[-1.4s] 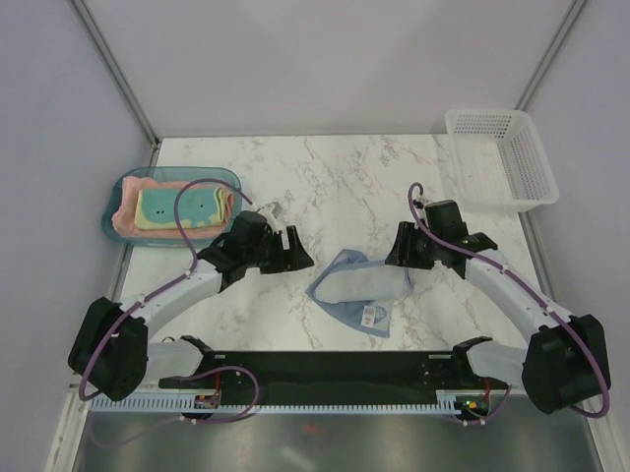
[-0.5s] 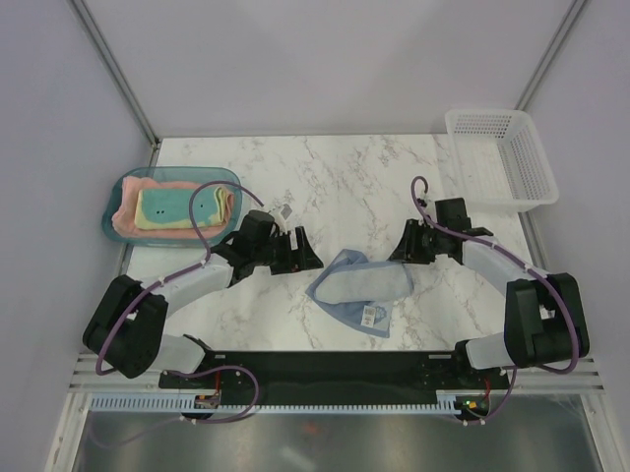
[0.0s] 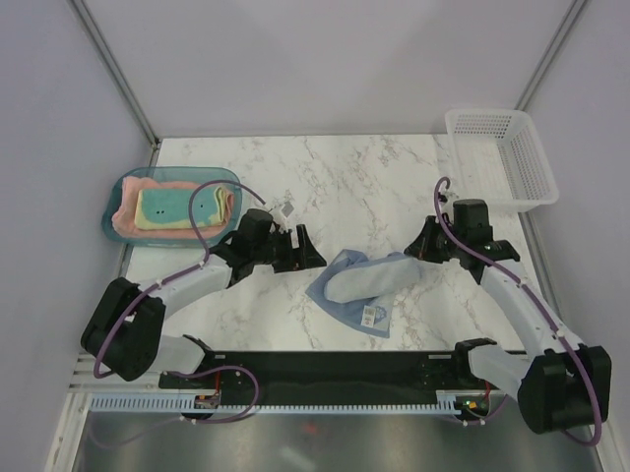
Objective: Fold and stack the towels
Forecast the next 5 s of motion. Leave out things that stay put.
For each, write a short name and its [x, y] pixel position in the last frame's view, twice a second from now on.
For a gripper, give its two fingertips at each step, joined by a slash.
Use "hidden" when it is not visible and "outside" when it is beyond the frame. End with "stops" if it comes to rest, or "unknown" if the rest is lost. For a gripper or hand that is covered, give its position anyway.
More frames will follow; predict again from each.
blue bear-print towel: [363, 290] [365, 290] [367, 289] [368, 289] [364, 280] [364, 210] [379, 236] [356, 241] [335, 224] [334, 227] [335, 239]
robot's left gripper: [305, 266]/[325, 262] [317, 275]/[335, 273] [331, 276]/[347, 274] [346, 272]/[349, 271] [349, 264]/[349, 264] [339, 135]/[339, 135] [327, 209]/[327, 209] [306, 136]/[306, 136] [299, 153]/[299, 153] [301, 154]/[301, 154] [301, 184]/[301, 184]
robot's right gripper: [406, 251]/[406, 251] [413, 278]/[413, 278] [416, 278]/[416, 278] [416, 275]/[416, 275] [416, 252]/[416, 252] [438, 124]/[438, 124] [468, 193]/[468, 193] [408, 132]/[408, 132] [363, 145]/[363, 145] [357, 149]/[357, 149] [370, 175]/[370, 175]

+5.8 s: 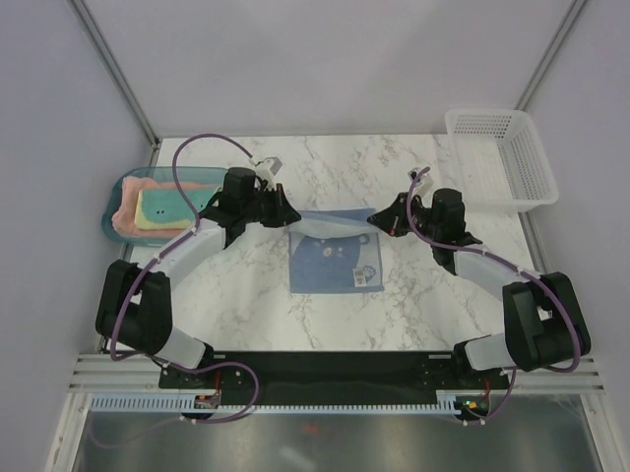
robot's left gripper: [299, 217]/[299, 217] [305, 246]/[305, 246] [299, 255]/[299, 255] [301, 269]/[301, 269] [296, 276]/[305, 278] [287, 244]/[305, 244] [287, 228]/[299, 226] [293, 227]/[302, 226] [288, 225]/[300, 223] stops
robot's right gripper: [370, 219]/[370, 219] [371, 243]/[371, 243] [370, 257]/[370, 257] [372, 265]/[372, 265] [373, 276]/[378, 276] [376, 244]/[383, 245] [372, 226]/[379, 227] [370, 229]/[375, 230] stops

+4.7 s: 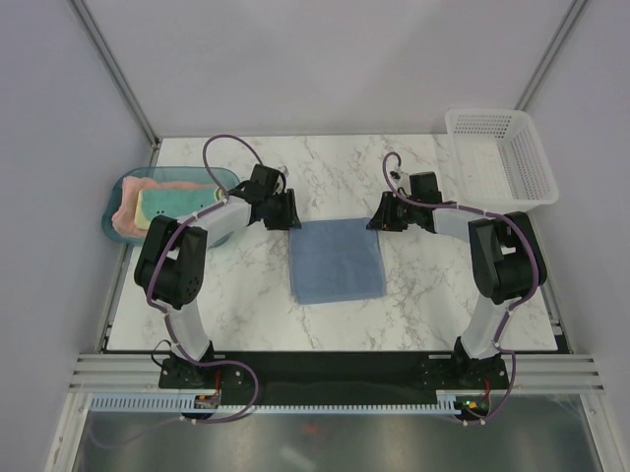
blue bear-print towel: [338, 261] [338, 261] [338, 261] [338, 258] [337, 255] [335, 252] [334, 247] [334, 246] [334, 241] [332, 236] [331, 235]
robot's left gripper: [289, 227]/[300, 226] [290, 228]/[298, 227] [291, 230]/[299, 229] [296, 229]/[296, 229] [293, 220]/[293, 220] [301, 212]/[302, 212] [297, 211]/[297, 211] [297, 211]/[297, 211] [299, 205]/[299, 205] [295, 200]/[295, 199] [284, 199]/[297, 196]
robot's right gripper: [368, 227]/[372, 227] [368, 227]/[372, 227] [368, 226]/[372, 227] [370, 222]/[371, 222] [373, 220]/[373, 220] [373, 215]/[373, 215] [371, 215]/[371, 215] [371, 214]/[371, 214] [372, 204]/[372, 204] [375, 212]/[375, 212] [374, 205]/[382, 207]

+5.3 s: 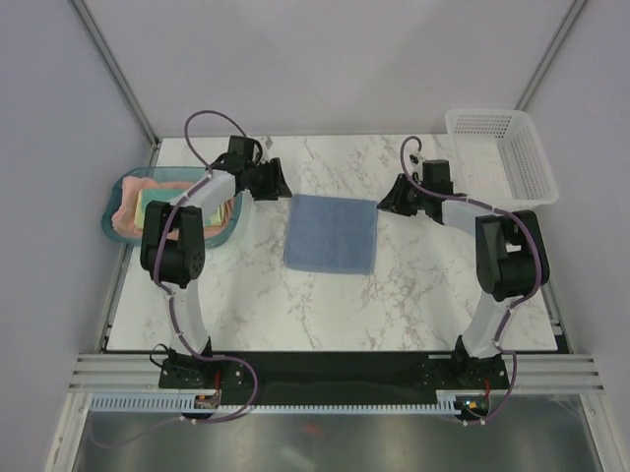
robot's left gripper: [279, 198]/[291, 196] [295, 254]/[304, 251] [283, 244]/[296, 240] [288, 190]/[303, 189] [291, 194]/[304, 194] [293, 196]/[304, 196] [291, 194]/[302, 194] [293, 193]/[301, 193] [289, 189]/[298, 189] [293, 195]/[302, 195] [298, 196]/[300, 196]
robot's right gripper: [378, 207]/[383, 208] [363, 258]/[365, 258] [362, 247]/[369, 249] [364, 211]/[380, 213] [369, 212]/[381, 213] [369, 210]/[380, 211] [371, 208]/[382, 208] [371, 211]/[376, 211] stops

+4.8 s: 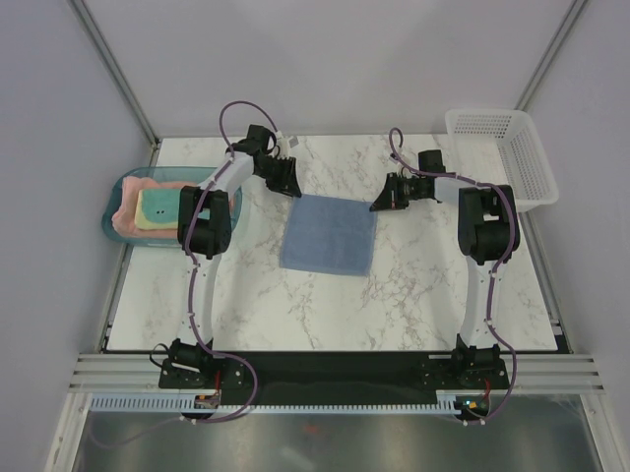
blue bear-print towel: [330, 235] [330, 235] [330, 234] [330, 233] [329, 239] [329, 245] [328, 251] [328, 254] [330, 256] stops
robot's left gripper: [296, 196]/[301, 196] [300, 195]/[300, 195] [302, 194]/[302, 194] [301, 194]/[301, 194] [294, 201]/[294, 201] [289, 220]/[289, 220] [287, 230]/[287, 230] [286, 246]/[286, 246] [283, 250]/[288, 252] [280, 235]/[293, 237] [283, 251]/[295, 250]
robot's right gripper: [372, 209]/[372, 209] [369, 206]/[374, 206] [372, 205]/[372, 205] [374, 200]/[374, 200] [371, 214]/[371, 214] [368, 227]/[368, 227] [367, 243]/[367, 243] [363, 265]/[363, 265] [366, 274]/[369, 273] [361, 259]/[368, 259] [369, 266]/[375, 267]

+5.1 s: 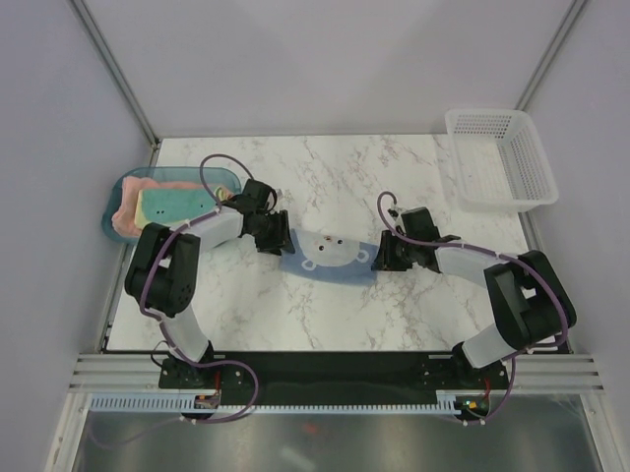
blue bear-print towel: [330, 259] [330, 260] [330, 260] [330, 259] [331, 257] [331, 257] [332, 257] [334, 257] [313, 243] [264, 222] [219, 206]
robot's left gripper: [281, 252]/[294, 250] [294, 228]/[304, 227] [292, 239]/[302, 237] [293, 232]/[304, 230] [290, 234]/[305, 231] [279, 247]/[299, 245] [287, 255]/[303, 253] [300, 256]/[300, 256] [283, 234]/[283, 234] [226, 208]/[226, 208] [169, 202]/[169, 202]
robot's right gripper: [372, 267]/[378, 267] [363, 260]/[366, 260] [367, 281]/[370, 281] [363, 246]/[366, 247] [366, 242]/[371, 243] [367, 229]/[374, 229] [365, 228]/[382, 226] [364, 227]/[383, 225] stops

